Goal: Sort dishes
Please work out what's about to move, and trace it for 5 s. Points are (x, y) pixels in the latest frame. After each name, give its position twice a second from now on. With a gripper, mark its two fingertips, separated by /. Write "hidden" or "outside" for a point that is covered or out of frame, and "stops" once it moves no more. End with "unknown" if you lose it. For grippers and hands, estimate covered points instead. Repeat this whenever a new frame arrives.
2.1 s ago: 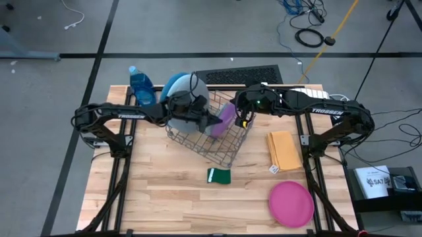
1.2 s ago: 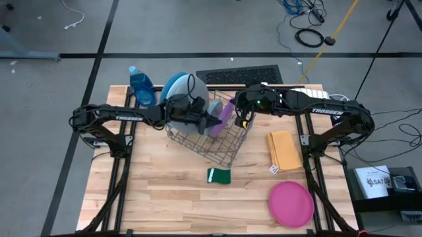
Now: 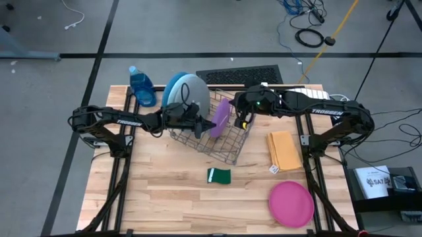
purple plate: (220, 118) (220, 118) (216, 120) (213, 122) (216, 118) stops
robot's left gripper: (216, 125)/(216, 125) (216, 123)/(217, 126) (216, 119)/(218, 124) (213, 111)/(215, 117) (211, 108)/(214, 114) (211, 106)/(214, 112) (205, 98)/(206, 105) (194, 107)/(192, 118) (196, 127)/(195, 140) (204, 144)/(204, 158) (207, 145)/(207, 159)
robot's right gripper: (229, 102)/(229, 102) (228, 104)/(228, 104) (228, 104)/(228, 104) (228, 104)/(228, 104) (227, 108)/(227, 108) (219, 124)/(219, 119) (222, 128)/(222, 121) (240, 144)/(239, 138) (266, 182)/(266, 176) (278, 198)/(276, 192) (274, 198)/(270, 193)

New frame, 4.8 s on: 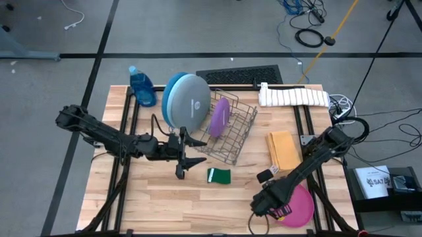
pink plate: (291, 204) (291, 206) (291, 213) (274, 205) (253, 185) (245, 183) (236, 181) (234, 184) (228, 183) stops
robot's left gripper: (207, 146)/(207, 160) (207, 146)/(206, 161) (208, 146)/(206, 161) (207, 145)/(207, 159) (207, 145)/(207, 160) (205, 141)/(205, 157) (205, 152)/(201, 169) (216, 164)/(209, 177) (222, 173)/(214, 182) (218, 174)/(211, 181) (217, 173)/(210, 180)
robot's right gripper: (275, 198)/(272, 192) (275, 199)/(271, 195) (274, 197)/(274, 196) (267, 185)/(267, 184) (257, 157)/(257, 157) (243, 133)/(243, 133) (238, 152)/(238, 152) (231, 158)/(231, 158) (224, 160)/(224, 160) stops

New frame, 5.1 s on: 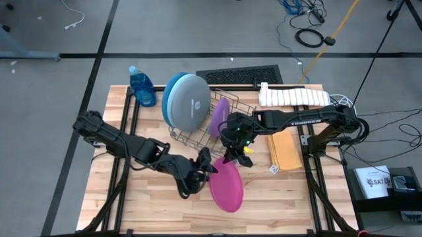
pink plate: (226, 185) (231, 184) (234, 179) (231, 166) (226, 144) (221, 122) (213, 105) (201, 95) (202, 105) (200, 109) (205, 112)
robot's left gripper: (217, 172)/(211, 179) (221, 175)/(216, 179) (216, 181)/(216, 181) (210, 180)/(210, 180) (207, 172)/(207, 172) (205, 149)/(205, 149) (204, 117)/(204, 117) (198, 109)/(198, 110) (198, 115)/(199, 116) (197, 119)/(197, 119) (202, 122)/(202, 123)
robot's right gripper: (222, 163)/(222, 163) (223, 163)/(223, 163) (220, 162)/(220, 162) (216, 160)/(214, 155) (216, 146)/(213, 137) (235, 125)/(233, 115) (243, 141)/(240, 131) (247, 152)/(244, 142) (249, 155)/(246, 145) (247, 157)/(244, 146) (244, 159)/(241, 148)

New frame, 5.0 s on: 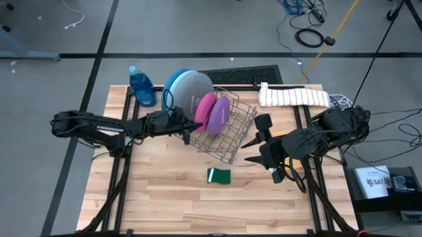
robot's left gripper: (202, 123)/(202, 123) (204, 119)/(204, 119) (201, 119)/(201, 119) (201, 120)/(201, 120) (200, 118)/(202, 122) (198, 109)/(202, 116) (193, 111)/(196, 118) (194, 122)/(197, 130) (188, 129)/(191, 137) (183, 134)/(183, 135) (173, 130)/(173, 130)
robot's right gripper: (244, 159)/(241, 148) (244, 159)/(241, 149) (244, 159)/(241, 149) (243, 160)/(240, 150) (242, 161)/(239, 150) (243, 161)/(240, 150) (242, 162)/(239, 152) (225, 176)/(222, 166) (213, 173)/(211, 164) (227, 161)/(227, 160) (258, 143)/(258, 143)

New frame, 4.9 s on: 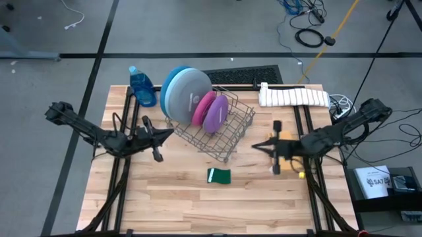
robot's left gripper: (175, 131)/(175, 131) (170, 128)/(170, 128) (173, 137)/(173, 137) (170, 136)/(170, 136) (163, 133)/(163, 133) (164, 135)/(164, 135) stops
robot's right gripper: (249, 148)/(249, 148) (268, 138)/(268, 138) (271, 140)/(271, 140) (272, 141)/(272, 141) (271, 140)/(271, 140) (270, 140)/(270, 140) (269, 141)/(269, 141) (270, 134)/(270, 134) stops

